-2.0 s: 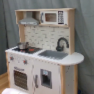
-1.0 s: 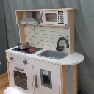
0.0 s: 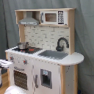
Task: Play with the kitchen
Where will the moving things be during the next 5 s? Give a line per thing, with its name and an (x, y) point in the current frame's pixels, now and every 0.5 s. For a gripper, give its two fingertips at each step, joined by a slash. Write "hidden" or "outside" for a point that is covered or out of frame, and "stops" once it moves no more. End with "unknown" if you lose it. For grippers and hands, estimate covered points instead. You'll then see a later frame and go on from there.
robot gripper: (7, 60)/(13, 62) (10, 60)/(16, 62) (13, 60)/(20, 61) (16, 60)/(23, 61) (19, 61)/(27, 62) (21, 61)/(28, 63) (22, 60)/(28, 62) (23, 60)/(27, 62) (23, 60)/(27, 62) (24, 60)/(27, 63) (24, 60)/(27, 63)

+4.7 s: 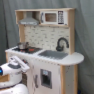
robot gripper: (24, 60)/(27, 63) (24, 60)/(27, 63) (24, 60)/(27, 64) (24, 59)/(27, 64) (25, 59)/(27, 64) (24, 58)/(26, 65) (20, 57)/(23, 66) (15, 57)/(18, 66) (11, 57)/(15, 66) (8, 57)/(11, 66) (5, 56)/(9, 66)

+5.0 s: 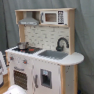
robot gripper: (5, 56)/(9, 66) (7, 57)/(9, 67) (9, 60)/(10, 70) (11, 63)/(12, 72) (16, 65)/(16, 75) (20, 66)/(19, 77) (21, 66)/(21, 77) (22, 66)/(22, 76) (22, 67)/(21, 75) (22, 67)/(21, 74) (22, 67)/(21, 73)

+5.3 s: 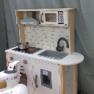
white oven door with window: (21, 80) (21, 81) (20, 81) (18, 82) (17, 82) (16, 83) (14, 83) (13, 83) (12, 83) (14, 83) (15, 83)
robot gripper: (22, 67)/(22, 73) (22, 69)/(22, 72) (21, 70)/(21, 72) (19, 71)/(19, 73) (18, 72)/(17, 73) (15, 72)/(15, 74) (13, 73)/(13, 74) (11, 72)/(11, 75) (10, 70)/(10, 76) (5, 68)/(5, 76) outside

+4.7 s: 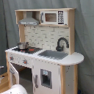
robot gripper: (3, 67)/(4, 77) outside outside outside outside outside outside outside outside outside (0, 42)/(1, 50)

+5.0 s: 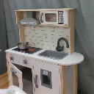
robot gripper: (0, 42)/(1, 50) (1, 41)/(3, 49) (3, 40)/(5, 48) (3, 42)/(6, 49) (3, 44)/(6, 51) (6, 48)/(9, 54) (9, 51)/(13, 58) (12, 55)/(16, 62) (16, 58)/(21, 65) (16, 61)/(22, 67) (16, 63)/(23, 67)

